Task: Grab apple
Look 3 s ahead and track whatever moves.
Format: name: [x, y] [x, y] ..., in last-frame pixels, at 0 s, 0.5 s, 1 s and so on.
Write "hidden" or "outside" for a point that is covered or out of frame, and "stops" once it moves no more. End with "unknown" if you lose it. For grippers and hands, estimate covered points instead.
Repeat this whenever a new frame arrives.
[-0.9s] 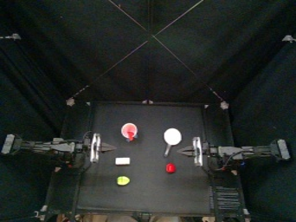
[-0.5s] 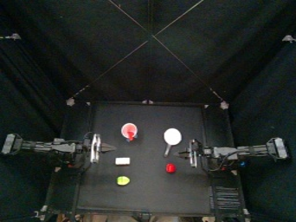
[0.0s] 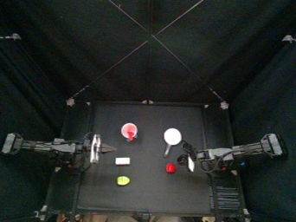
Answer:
robot's right gripper: [178, 160] [177, 162] [179, 158] [176, 168] [175, 170] [173, 168] [171, 168]

